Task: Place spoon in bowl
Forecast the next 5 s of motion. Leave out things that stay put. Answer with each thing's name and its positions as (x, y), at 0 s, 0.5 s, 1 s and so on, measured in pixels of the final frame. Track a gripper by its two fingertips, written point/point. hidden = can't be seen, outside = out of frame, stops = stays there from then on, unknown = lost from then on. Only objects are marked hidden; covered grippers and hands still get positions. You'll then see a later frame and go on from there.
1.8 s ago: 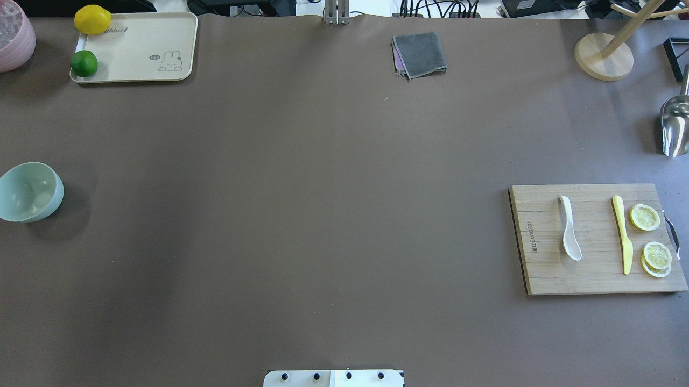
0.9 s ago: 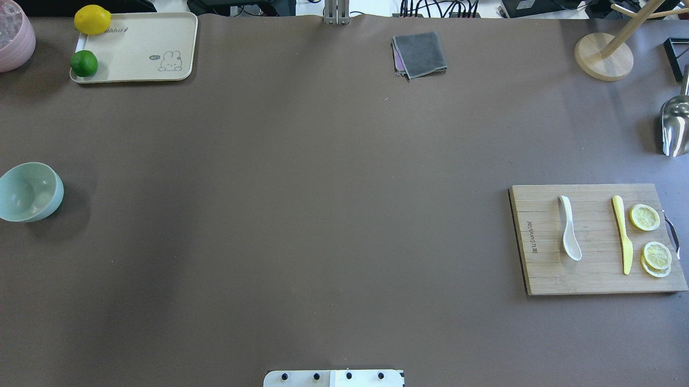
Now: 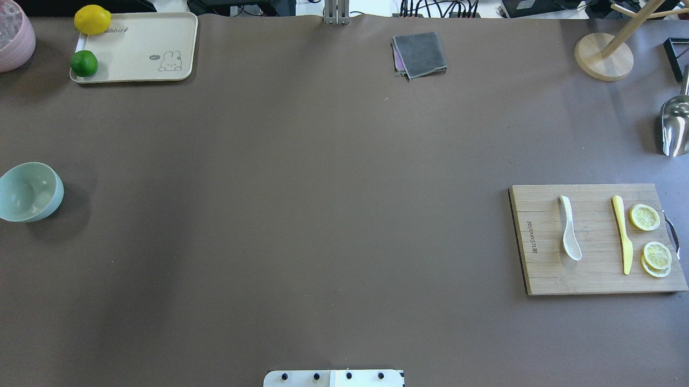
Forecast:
light green bowl: (30, 192) (30, 192) (30, 192) (30, 192) (30, 192) (30, 192) (30, 192) (30, 192) (31, 192) (55, 179) (86, 167)
robot's left gripper: outside outside outside outside outside outside outside outside/(11, 186) (1, 185)/(22, 188) (17, 187)/(19, 187) (63, 171)/(64, 171)
robot's right gripper: outside outside outside outside outside outside outside outside outside outside (661, 155)/outside

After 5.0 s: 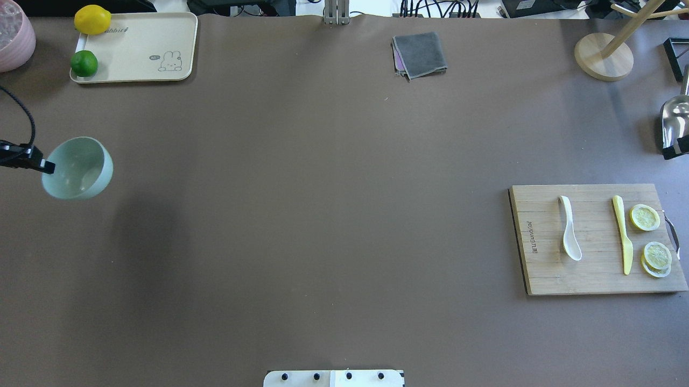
light green bowl: (78, 168) (200, 165) (309, 195) (330, 202) (345, 208) stops
white soup spoon: (571, 230) (571, 230) (571, 230) (571, 230) (571, 230) (571, 230) (571, 230) (571, 230) (570, 230) (539, 209) (459, 192)
robot's left gripper: (56, 172)/(57, 172) (175, 171)/(177, 170) (279, 200)/(281, 200) (315, 209)/(317, 209) (316, 215)/(318, 215) (317, 215)/(319, 215) (306, 216)/(330, 212) (305, 217)/(329, 212) (302, 216)/(327, 211) (290, 209)/(316, 204) (185, 188)/(226, 187)
robot's right gripper: (665, 156)/outside (597, 156)/(636, 155) (561, 179)/(600, 178) (555, 192)/(594, 190) (553, 199)/(591, 199) (555, 208)/(590, 208) (559, 215)/(581, 215) (559, 220)/(580, 220) (562, 220)/(569, 220) (541, 205)/(548, 205) (450, 172)/(457, 173)

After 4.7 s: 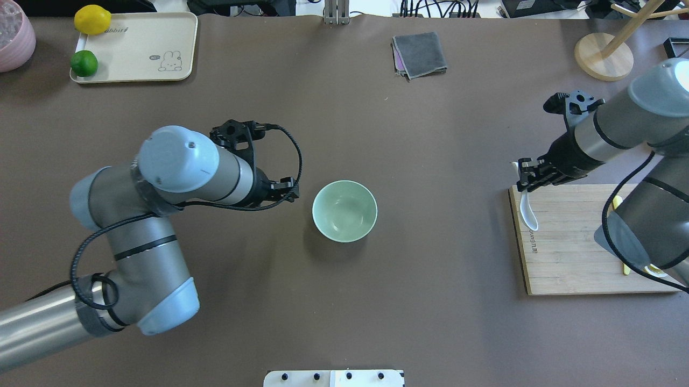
white soup spoon: (525, 199) (422, 188) (369, 189) (353, 195) (349, 200) stops
robot's left gripper: (261, 202)/(291, 198) (152, 179)/(192, 181) (126, 170)/(166, 176) (128, 169)/(168, 175) (127, 170)/(166, 176) (100, 161)/(139, 167) outside/(33, 151) outside outside outside outside
robot's right gripper: (517, 189)/(524, 189) (414, 172)/(421, 173) (359, 173)/(367, 174) (349, 187)/(356, 188) (345, 187)/(358, 189) (361, 174)/(403, 180) (478, 160)/(522, 160) (605, 148)/(649, 140) outside outside outside

